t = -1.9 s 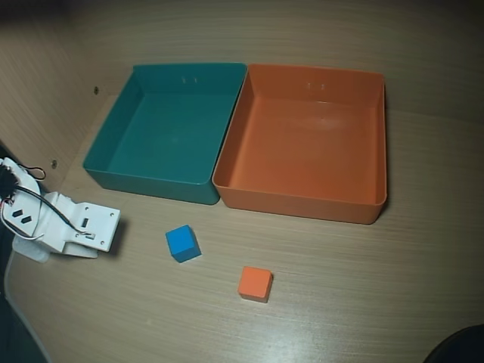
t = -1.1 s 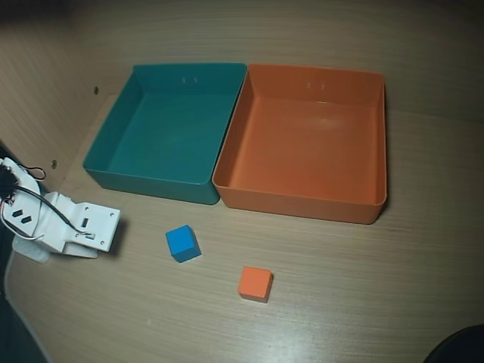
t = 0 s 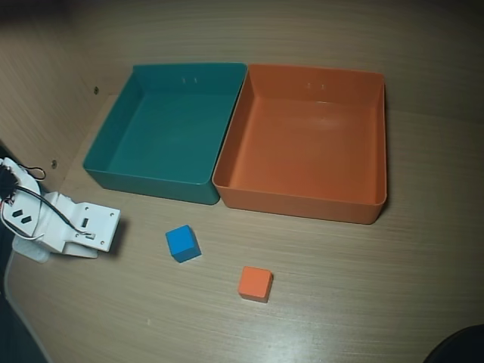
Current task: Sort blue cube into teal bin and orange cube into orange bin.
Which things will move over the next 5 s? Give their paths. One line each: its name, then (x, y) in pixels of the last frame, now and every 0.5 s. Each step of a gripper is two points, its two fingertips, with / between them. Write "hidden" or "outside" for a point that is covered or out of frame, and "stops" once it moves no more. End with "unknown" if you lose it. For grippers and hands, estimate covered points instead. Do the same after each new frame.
gripper: (95, 259)/(95, 258) (95, 259)/(95, 258) (95, 258)/(95, 258) (87, 241)/(87, 240) (122, 225)/(134, 194) (145, 242)/(148, 206) (185, 258)/(181, 224) (193, 259)/(185, 227) (196, 263)/(188, 233) (196, 263)/(192, 246) (195, 257)/(191, 240)

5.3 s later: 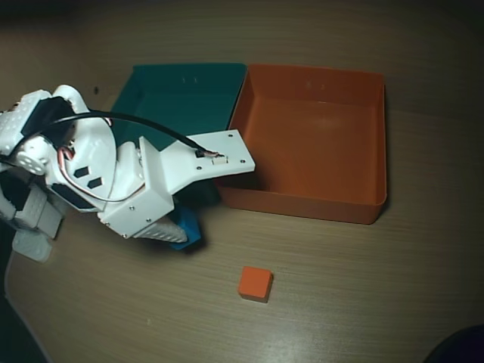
blue cube: (182, 228) (180, 182) (177, 136) (178, 114) (188, 131) (197, 138) (197, 138) hidden hidden (197, 138) (197, 138)
gripper: (190, 239)/(187, 221) (187, 161)/(182, 148) (180, 94)/(175, 83) (191, 127)/(186, 116) (192, 129)/(186, 116) (192, 128)/(180, 104) (190, 116)/(187, 106) (181, 160)/(181, 158) (230, 223)/(231, 217) (241, 284)/(254, 232) (251, 328)/(263, 280)

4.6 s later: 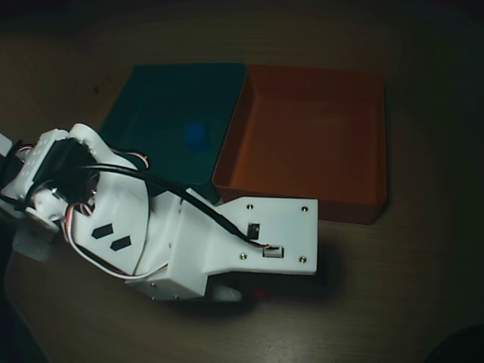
orange cube: (256, 284) hidden hidden hidden (256, 284) (253, 248) (252, 206) (260, 137) (268, 104) (287, 114) (293, 127)
gripper: (241, 298)/(253, 247) (255, 330)/(266, 284) (259, 332)/(269, 287) (263, 316)/(269, 274) (266, 312)/(268, 292) (269, 310)/(272, 289) (272, 218)/(274, 193) (275, 85)/(267, 74) (287, 109)/(279, 98) (311, 120)/(302, 108) (315, 134)/(307, 120)

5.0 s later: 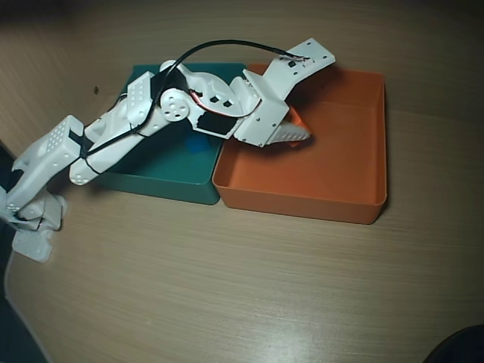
orange cube: (293, 127) (296, 143) stops
gripper: (315, 134)/(307, 120) (313, 133)/(296, 103) (314, 134)/(310, 127) (313, 133)/(313, 133) (274, 114)/(273, 114) (193, 91)/(193, 90) (133, 169)/(133, 169) (89, 214)/(90, 213) (98, 251)/(98, 250) (97, 257)/(97, 257) (96, 257)/(97, 256)

